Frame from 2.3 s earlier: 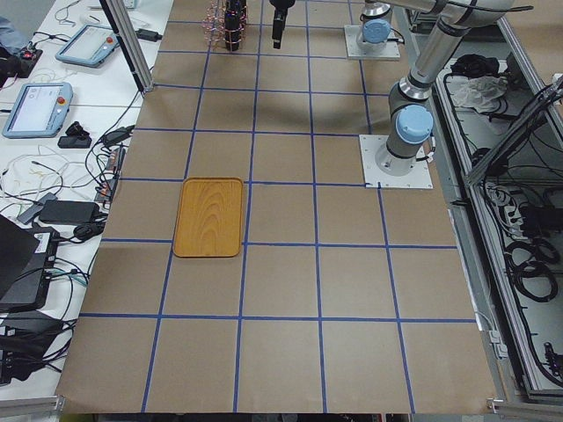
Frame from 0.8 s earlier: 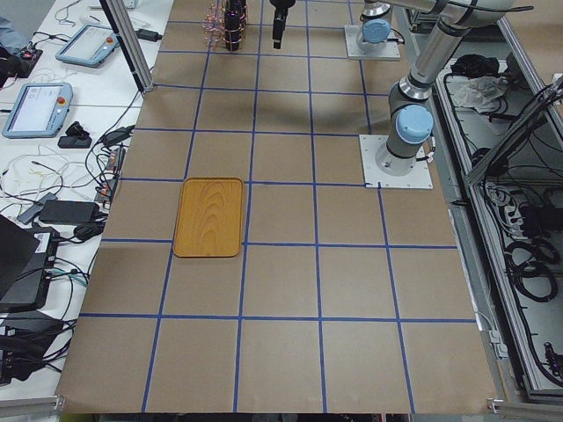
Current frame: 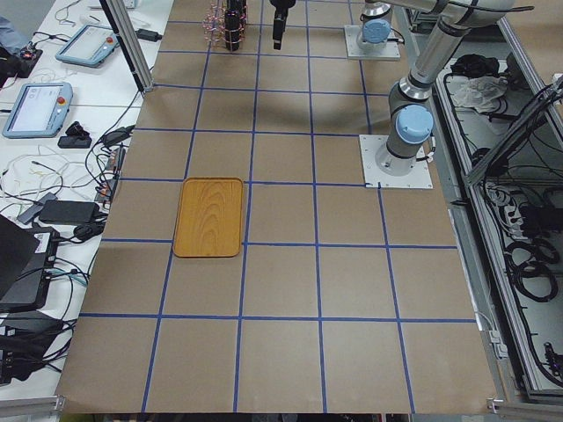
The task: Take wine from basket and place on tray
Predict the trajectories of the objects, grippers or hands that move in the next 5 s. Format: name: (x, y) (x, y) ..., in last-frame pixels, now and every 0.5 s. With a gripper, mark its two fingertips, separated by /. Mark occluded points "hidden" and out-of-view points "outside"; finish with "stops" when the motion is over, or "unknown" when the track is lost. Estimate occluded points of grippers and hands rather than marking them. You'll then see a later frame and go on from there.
dark wine bottle: (236, 18) (236, 18) (236, 18) (236, 18) (236, 18) (236, 18) (236, 18) (236, 18) (236, 16) (236, 11) (238, 3)

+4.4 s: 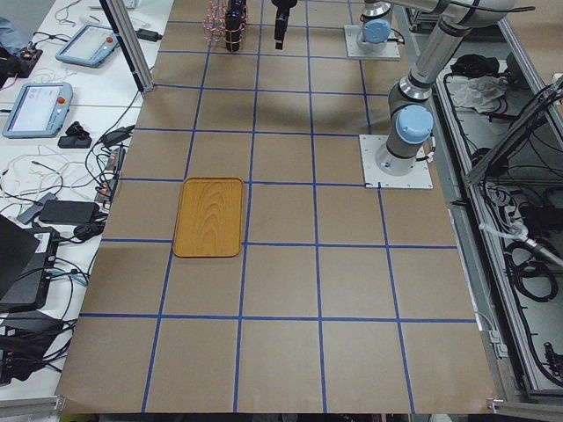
dark wine bottle: (236, 12) (238, 5) (245, 1) (256, 5) (261, 26) (266, 47) (274, 68) (278, 81) stops
robot's left gripper: (279, 50)/(283, 33) (279, 49)/(283, 33) (279, 49)/(283, 32) (279, 49)/(283, 33) (279, 50)/(283, 33) (281, 56)/(283, 38) (283, 61)/(284, 43) stops
robot's right gripper: outside outside outside outside outside (273, 24)/(274, 20) (281, 51)/(283, 46) (286, 61)/(288, 56) (282, 56)/(285, 45) (263, 20)/(267, 9) outside

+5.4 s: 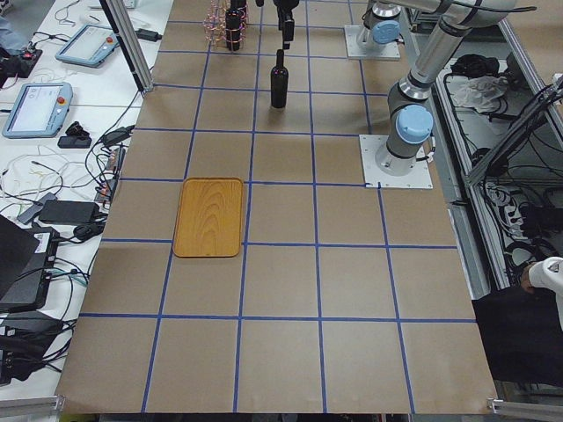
dark wine bottle: (279, 84) (279, 84) (279, 84) (279, 84) (279, 84) (279, 83) (277, 81) (268, 79) (252, 88) (236, 134) (221, 179)
robot's left gripper: (286, 52)/(282, 34) (284, 46)/(281, 30) (279, 51)/(278, 37) (279, 61)/(278, 46) (280, 65)/(280, 51) (280, 65)/(280, 54) (281, 63)/(280, 57) (271, 58)/(272, 52) (250, 70)/(251, 63) (228, 111)/(229, 103) (219, 159)/(220, 150)

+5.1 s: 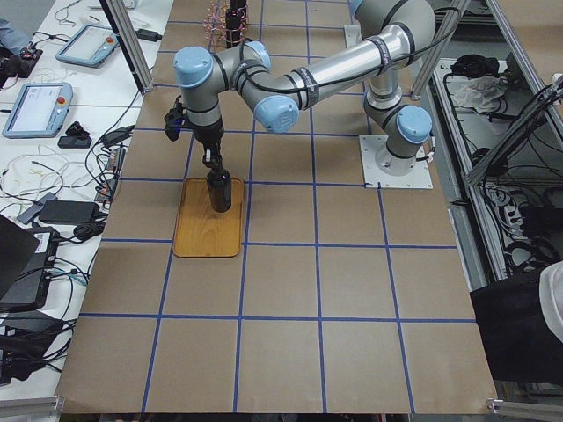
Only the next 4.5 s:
dark wine bottle: (218, 187) (213, 200) (210, 209) stops
robot's left gripper: (218, 165)/(219, 156) (208, 187)/(210, 178) (208, 193)/(209, 185) (208, 197)/(209, 188) (210, 201)/(211, 192) (207, 202)/(210, 177) (211, 168)/(214, 143) (225, 101)/(229, 80) (244, 73)/(247, 54) (248, 72)/(251, 53)

